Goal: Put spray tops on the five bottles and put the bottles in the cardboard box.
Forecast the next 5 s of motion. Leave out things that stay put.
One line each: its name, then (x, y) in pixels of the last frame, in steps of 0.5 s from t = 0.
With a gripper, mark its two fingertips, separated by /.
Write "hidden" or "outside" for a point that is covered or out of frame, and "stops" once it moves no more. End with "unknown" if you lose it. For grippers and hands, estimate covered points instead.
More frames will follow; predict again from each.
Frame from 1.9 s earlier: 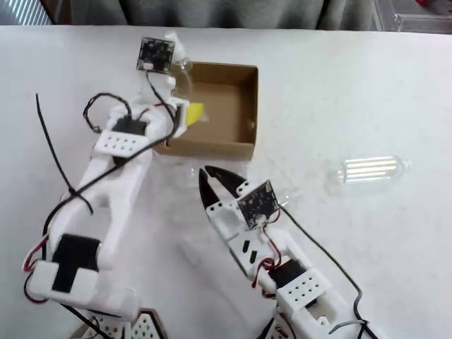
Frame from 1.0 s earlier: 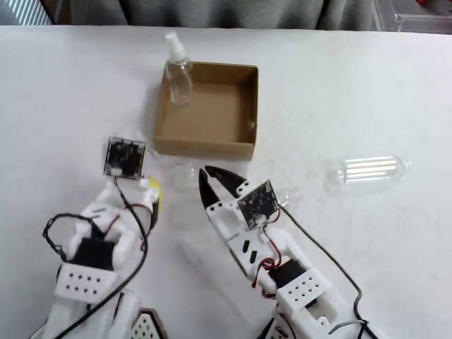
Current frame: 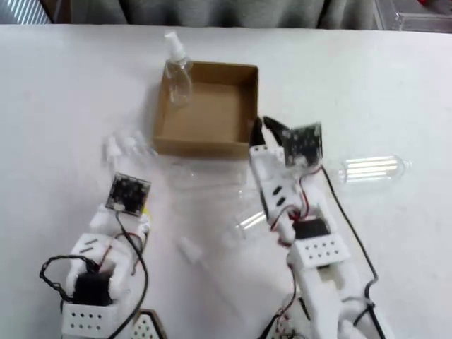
cardboard box: (207, 111) (207, 111) (207, 111) (207, 111) (207, 111) (207, 112) (206, 115) (201, 119) (201, 123) (203, 126) (205, 129)
clear bottle with white spray top: (179, 72) (179, 72) (179, 72) (179, 72) (179, 72) (181, 72) (182, 73) (175, 78) (171, 86) (173, 89) (175, 91)
clear plastic bottle: (215, 201) (215, 201) (215, 201) (215, 201) (215, 201) (215, 202) (215, 205) (214, 207) (214, 210) (215, 212) (215, 215)
clear plastic bottle: (208, 174) (208, 174) (208, 174) (208, 174) (208, 174) (208, 176) (208, 179) (208, 182) (208, 185) (208, 188) (209, 191)
clear plastic bottle: (263, 215) (263, 215) (263, 215) (263, 215) (263, 215) (264, 216) (266, 220) (268, 223) (270, 225) (272, 227) (274, 230)
white spray top with tube: (114, 154) (114, 154) (114, 154) (114, 154) (114, 154) (114, 154) (112, 154) (107, 155) (100, 157) stops
white spray top with tube: (129, 147) (129, 147) (129, 147) (129, 147) (129, 147) (129, 147) (127, 147) (121, 147) (117, 149) stops
white spray top with tube: (145, 145) (145, 145) (145, 145) (145, 145) (145, 145) (145, 145) (142, 145) (134, 145) stops
right gripper: (258, 117)/(264, 117) (258, 118)/(266, 117) (261, 122)/(270, 122) (258, 128)/(268, 126) (249, 133)/(258, 131) (246, 140)/(255, 138) (246, 144)/(254, 141) (246, 146)/(254, 142) (249, 146)/(257, 142) (251, 147)/(259, 142) (254, 148)/(261, 143)

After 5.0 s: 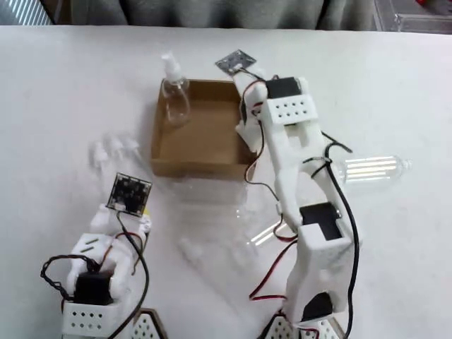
left gripper: (134, 201)/(142, 203) (134, 201)/(142, 203) (134, 201)/(142, 203) (134, 201)/(142, 203) (134, 201)/(142, 203) (132, 201)/(140, 203) (113, 195)/(121, 196) (89, 187)/(97, 186) (92, 187)/(99, 187) (94, 188)/(101, 187) (95, 188)/(103, 187)
right gripper: (254, 148)/(261, 143) (296, 157)/(304, 154) (311, 189)/(319, 186) (289, 227)/(296, 223) (225, 256)/(230, 249) (204, 256)/(210, 248) (196, 255)/(204, 244) (194, 254)/(206, 241) (192, 256)/(205, 242) (189, 257)/(204, 243) (187, 258)/(202, 244)

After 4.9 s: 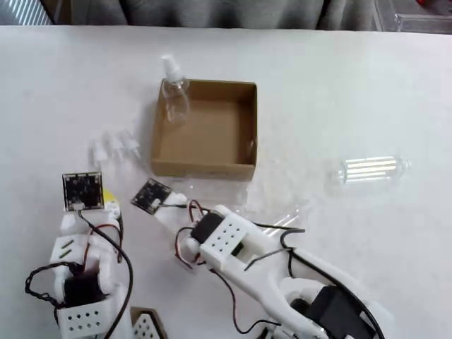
clear plastic bottle: (215, 215) (215, 215) (215, 215) (212, 214) (199, 218) (193, 220) (198, 218) stops
left gripper: (95, 188)/(103, 187) (96, 188)/(104, 188) (97, 189)/(105, 188) (97, 189)/(105, 188) (97, 189)/(105, 188) (97, 189)/(105, 188) (97, 189)/(105, 188) (105, 191)/(112, 191) stops
right gripper: (187, 258)/(203, 244) (186, 258)/(200, 245) (186, 257)/(197, 246) (203, 250)/(214, 239) (250, 236)/(262, 227) (304, 229)/(318, 223) (355, 227)/(370, 225) (365, 229)/(380, 228) (364, 236)/(379, 235) (356, 249)/(370, 247) (348, 257)/(362, 256)

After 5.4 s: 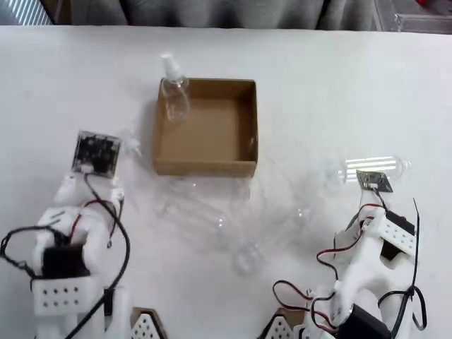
left gripper: (103, 188)/(112, 189) (154, 202)/(164, 212) (168, 238)/(165, 268) (187, 228)/(177, 265) (200, 215)/(192, 258) (205, 211)/(198, 254) (210, 207)/(206, 249) (213, 206)/(211, 249) (210, 205)/(208, 248) (207, 204)/(204, 245) (206, 205)/(204, 241)

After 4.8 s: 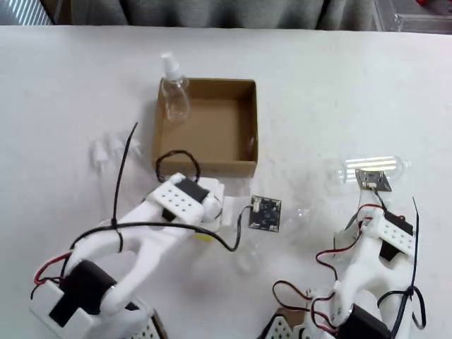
clear plastic bottle: (198, 218) (199, 217) (203, 210) (173, 192) (142, 166) (129, 162) stops
left gripper: (206, 205)/(205, 240) (205, 204)/(203, 242) (205, 194)/(220, 225) (168, 176)/(196, 197) (134, 160)/(169, 166) (121, 160)/(155, 161) stops
right gripper: (344, 256)/(358, 255) (344, 256)/(358, 255) (344, 256)/(358, 255) (344, 256)/(358, 255) (351, 255)/(365, 254) (385, 249)/(400, 249) (393, 243)/(408, 242) (390, 238)/(405, 236) (390, 238)/(405, 234) stops

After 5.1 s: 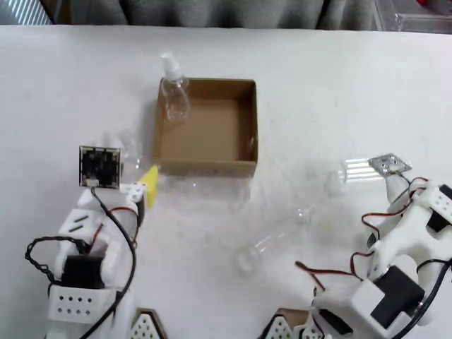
clear plastic bottle: (130, 165) (129, 166) (128, 166) (132, 164) (151, 168) (157, 170) stops
white spray top with tube: hidden hidden (328, 149) (283, 100) (225, 84) (197, 66) (172, 74) (171, 83) (169, 95) (167, 106) (168, 119)
left gripper: (122, 162)/(156, 165) (121, 163)/(155, 164) (119, 162)/(154, 163) (123, 159)/(158, 159) (143, 161)/(178, 165) (146, 163)/(182, 167) stops
right gripper: (388, 237)/(403, 232) (354, 195)/(372, 192) (319, 150)/(339, 148) (271, 100)/(295, 96) (214, 84)/(240, 77) (185, 68)/(212, 60) (160, 78)/(186, 68) (160, 87)/(185, 77) (158, 98)/(182, 88) (156, 110)/(179, 100) (158, 122)/(180, 113)

